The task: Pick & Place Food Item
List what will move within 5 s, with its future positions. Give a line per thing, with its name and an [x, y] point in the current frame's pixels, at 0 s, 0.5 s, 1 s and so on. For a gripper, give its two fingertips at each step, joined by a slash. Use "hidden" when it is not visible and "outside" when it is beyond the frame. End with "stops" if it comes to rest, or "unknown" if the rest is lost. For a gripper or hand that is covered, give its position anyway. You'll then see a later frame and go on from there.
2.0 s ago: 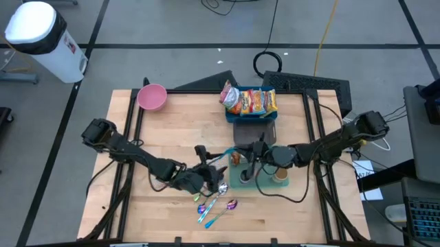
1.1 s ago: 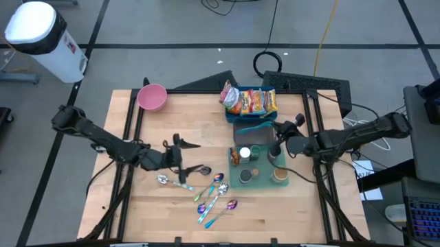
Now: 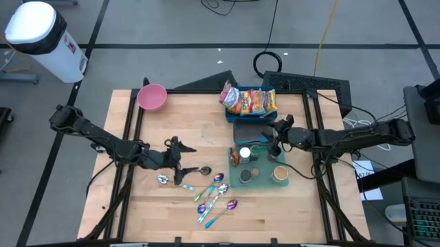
black spoon: [197, 171] [197, 171] [197, 171] [200, 165] [206, 156] [209, 152] [207, 152] [207, 151] [207, 150] [212, 148] [231, 138]
robot's left gripper: [197, 150]/[200, 168] [192, 160]/[193, 175] [194, 171]/[194, 177] [196, 168]/[196, 169] [209, 153]/[209, 153] [210, 149]/[210, 149] [210, 150]/[210, 150] [209, 149]/[209, 150] [210, 148]/[210, 148] [209, 149]/[211, 156] [197, 147]/[201, 157]
robot's right gripper: [261, 131]/[266, 123] [256, 137]/[260, 127] [257, 138]/[259, 128] [257, 137]/[259, 128] [248, 156]/[249, 146] [228, 158]/[230, 149] [217, 155]/[219, 146] [217, 154]/[219, 146] [218, 147]/[218, 145] [221, 144]/[221, 144] [252, 130]/[252, 130]

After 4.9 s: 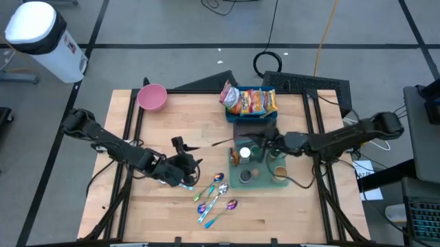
black spoon: [228, 140] [245, 132] [254, 129] [253, 131] stops
silver spoon with patterned handle: [174, 183] [174, 183] [174, 183] [174, 183] [174, 183] [174, 183] [173, 183] [182, 177] [190, 171] [199, 165] [203, 165]
robot's left gripper: [200, 148]/[203, 158] [187, 145]/[192, 155] [189, 145]/[193, 155] [190, 146]/[194, 157] [172, 171]/[172, 181] [156, 171]/[162, 177] [157, 175]/[160, 178] [163, 171]/[163, 171] [178, 155]/[178, 155] [191, 161]/[191, 161] [192, 160]/[192, 160]
robot's right gripper: [245, 134]/[245, 134] [269, 124]/[269, 124] [267, 126]/[267, 126] [262, 129]/[265, 125] [257, 131]/[262, 122] [257, 133]/[261, 124] [257, 133]/[261, 124] [256, 134]/[258, 124] [234, 159]/[234, 147] [214, 172]/[214, 161] [214, 172]/[214, 166]

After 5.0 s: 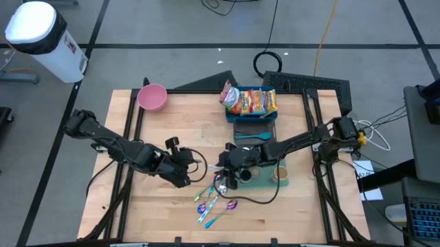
silver spoon with patterned handle: [203, 165] [207, 166] [211, 169] [212, 170] hidden [215, 176] [215, 178] [212, 174] [212, 176] [212, 178] [214, 179]
robot's left gripper: [192, 160]/[192, 160] [199, 157]/[199, 158] [219, 162]/[219, 163] [220, 164]/[220, 175] [220, 159]/[221, 180] [230, 160]/[232, 178] [229, 166]/[230, 177] [219, 168]/[219, 170] [208, 167]/[208, 169] [212, 173]/[212, 174] [214, 175]/[214, 176]
robot's right gripper: [214, 172]/[214, 166] [214, 169]/[214, 168] [208, 169]/[208, 168] [208, 169]/[208, 168] [208, 172]/[208, 172] [208, 174]/[208, 174] [209, 176]/[209, 175] [213, 176]/[213, 172] [211, 177]/[212, 167] [212, 182]/[211, 173] [212, 174]/[212, 173]

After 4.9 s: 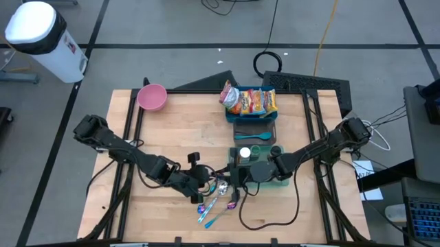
silver spoon with patterned handle: [213, 180] [217, 175] [234, 141] [253, 124] [255, 129] [251, 131] stops
robot's left gripper: [214, 175]/[214, 176] [213, 170]/[213, 175] [200, 159]/[202, 165] [197, 150]/[199, 156] [201, 151]/[203, 157] [203, 164]/[204, 170] [208, 178]/[209, 184] [208, 183]/[209, 188] [208, 179]/[209, 184] [213, 180]/[214, 185] [213, 181]/[215, 187]
robot's right gripper: [212, 176]/[212, 175] [218, 167]/[218, 167] [239, 125]/[239, 125] [266, 115]/[266, 115] [263, 122]/[266, 118] [261, 131]/[266, 122] [262, 139]/[265, 129] stops

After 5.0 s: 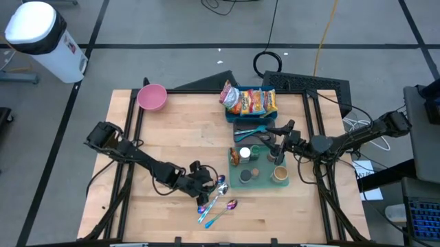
iridescent spoon with green handle: [211, 189] [210, 189] [209, 187] [208, 186] [205, 164] [204, 148] [209, 149] [214, 149] hidden hidden hidden
robot's left gripper: [213, 181]/[215, 187] [207, 181]/[209, 191] [204, 181]/[207, 191] [201, 182]/[201, 182] [195, 162]/[195, 163] [207, 144]/[207, 145] [212, 149]/[212, 149] [212, 148]/[212, 148] [214, 150]/[215, 154] [213, 148]/[217, 163] [215, 145]/[219, 159]
robot's right gripper: [262, 139]/[265, 129] [262, 139]/[265, 129] [262, 139]/[265, 129] [262, 139]/[265, 129] [262, 139]/[265, 129] [255, 141]/[257, 132] [231, 152]/[232, 144] [226, 155]/[226, 149] [227, 152]/[227, 152] [254, 126]/[254, 126] [261, 140]/[261, 140]

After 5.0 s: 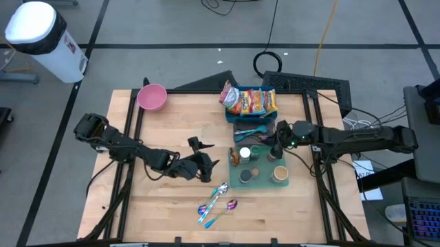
silver spoon with patterned handle: [214, 202] [214, 202] [214, 202] [214, 202] [214, 202] [214, 202] [214, 202] [206, 201] [197, 191] [201, 190] [203, 191]
iridescent spoon with teal handle: [208, 201] [208, 201] [208, 201] [208, 201] [208, 202] [208, 202] hidden [197, 196] [192, 191] hidden hidden
robot's left gripper: [215, 145]/[219, 159] [216, 146]/[220, 160] [216, 153]/[219, 167] [209, 182]/[210, 195] [207, 188]/[207, 202] [219, 198]/[213, 212] [224, 211]/[216, 222] [215, 198]/[213, 203] [208, 185]/[208, 185] [191, 191]/[193, 197] [185, 187]/[187, 195]
robot's right gripper: [261, 140]/[261, 140] [255, 133]/[255, 132] [255, 132]/[257, 124] [260, 153]/[260, 142] stops

